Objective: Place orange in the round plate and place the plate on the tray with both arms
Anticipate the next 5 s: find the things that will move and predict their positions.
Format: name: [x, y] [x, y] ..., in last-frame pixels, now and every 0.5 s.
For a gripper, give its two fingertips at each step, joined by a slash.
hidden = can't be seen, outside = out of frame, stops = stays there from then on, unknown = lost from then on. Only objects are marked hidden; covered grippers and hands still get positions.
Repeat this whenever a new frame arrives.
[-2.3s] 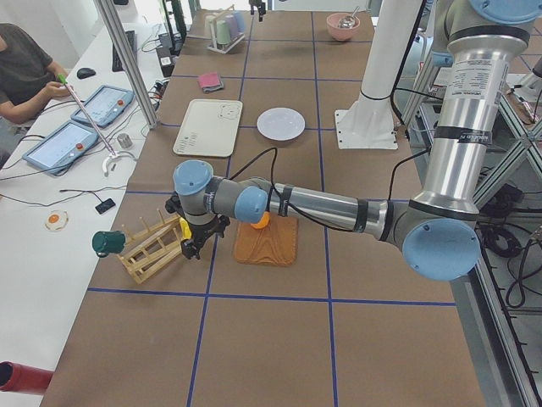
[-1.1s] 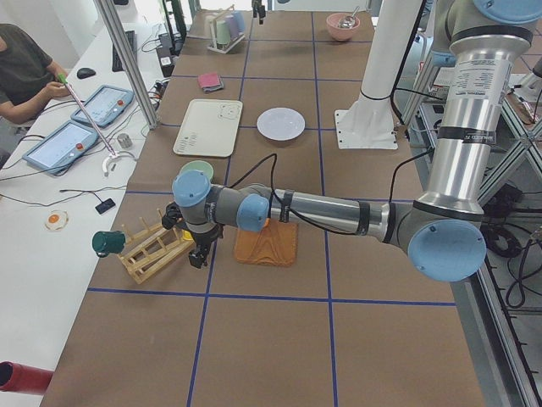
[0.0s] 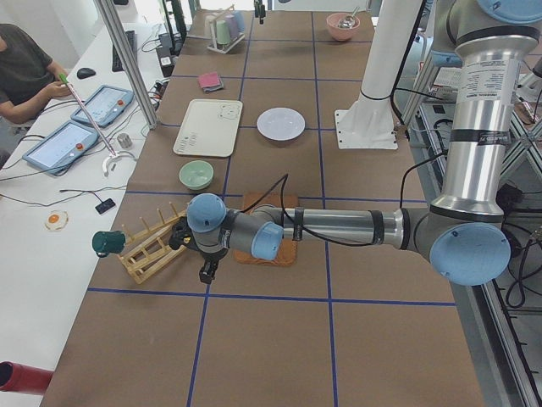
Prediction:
orange: hidden hidden hidden hidden [259, 219] [259, 219] [259, 219] [259, 219] [258, 210] [256, 200] [258, 168]
robot's left gripper: [211, 277]/[223, 249] [209, 274]/[221, 247] [208, 266]/[221, 239] [215, 248]/[227, 224] [236, 230]/[245, 209] [253, 225]/[260, 205] [257, 227]/[264, 208] [259, 229]/[267, 210] [259, 230]/[266, 213] [258, 220]/[264, 205] [253, 170]/[255, 155]
robot's right gripper: [262, 25]/[257, 19] [264, 25]/[261, 19] [266, 30]/[262, 25] [268, 39]/[263, 33] [268, 42]/[263, 37] stops

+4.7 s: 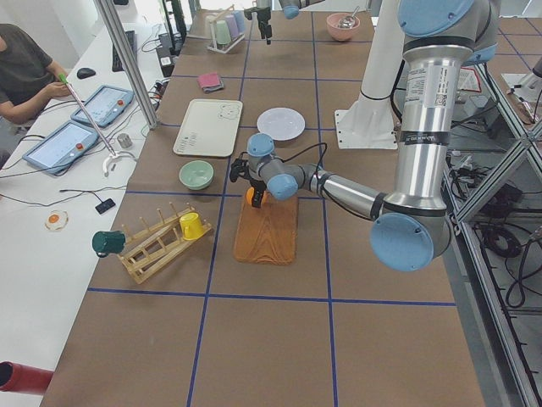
orange: [256, 197] [259, 154] [265, 122] [274, 116] [274, 122] [274, 124] stops
robot's left gripper: [258, 207]/[263, 193] [255, 154]/[257, 140] [269, 129]/[272, 117] [276, 123]/[279, 112] [276, 127]/[279, 118] [277, 132]/[280, 120] [279, 126]/[284, 113] [269, 133]/[275, 118] [259, 138]/[265, 124] [251, 145]/[258, 131] [251, 147]/[258, 133]
robot's right gripper: [269, 46]/[264, 40] [269, 46]/[264, 41] [269, 47]/[263, 42] [267, 49]/[261, 44] [266, 50]/[260, 45] [267, 52]/[261, 47] [265, 54]/[259, 49] [256, 65]/[253, 60] [250, 81]/[252, 77] [256, 82]/[262, 87] [267, 86]/[274, 95]

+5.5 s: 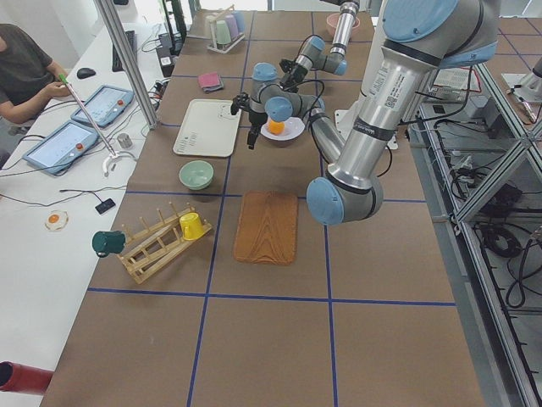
orange: [276, 126] [276, 126] [276, 126] [274, 127] [272, 127] hidden hidden [209, 113] [208, 115] [206, 119] [205, 122]
white round plate: [281, 124] [281, 124] [281, 124] [280, 124] [278, 124] [268, 117] [252, 112] [226, 111] [216, 113] [214, 117] [212, 121]
robot's left gripper: [251, 149]/[257, 135] [251, 150]/[258, 136] [251, 150]/[258, 136] [251, 150]/[258, 136] [252, 149]/[258, 135] [252, 149]/[258, 135] [251, 147]/[258, 133] [248, 151]/[256, 136] [231, 169]/[243, 153] [226, 177]/[239, 161] [225, 178]/[238, 161]
robot's right gripper: [279, 97]/[284, 105] [282, 102]/[287, 108] [284, 108]/[287, 112] [284, 110]/[287, 113] [285, 111]/[285, 111] [281, 103]/[281, 104] [266, 94]/[267, 95] [239, 97]/[239, 98] [227, 105]/[227, 106] [225, 111]/[226, 112] [226, 110]/[227, 112]

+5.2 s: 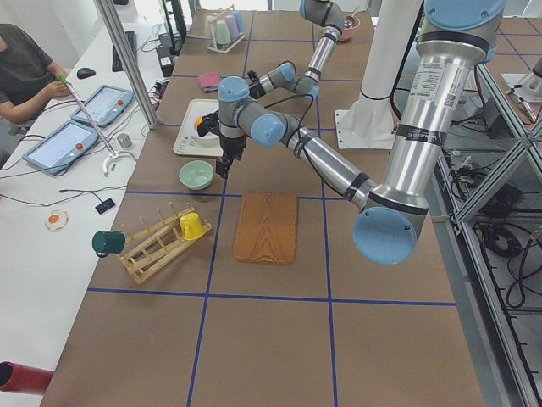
robot's left gripper: [225, 178]/[238, 161] [224, 178]/[237, 161] [222, 179]/[237, 164] [220, 183]/[237, 168] [220, 189]/[238, 174] [220, 200]/[240, 184] [222, 225]/[240, 205] [224, 245]/[240, 222] [225, 247]/[240, 223] [226, 251]/[239, 226] [226, 252]/[240, 227]
robot's right gripper: [227, 105]/[231, 111] [240, 90]/[248, 101] [250, 77]/[255, 83] [246, 49]/[245, 49] [253, 39]/[247, 34] [256, 21]/[248, 14] [261, 9]/[253, 2] [263, 9]/[255, 2] stops

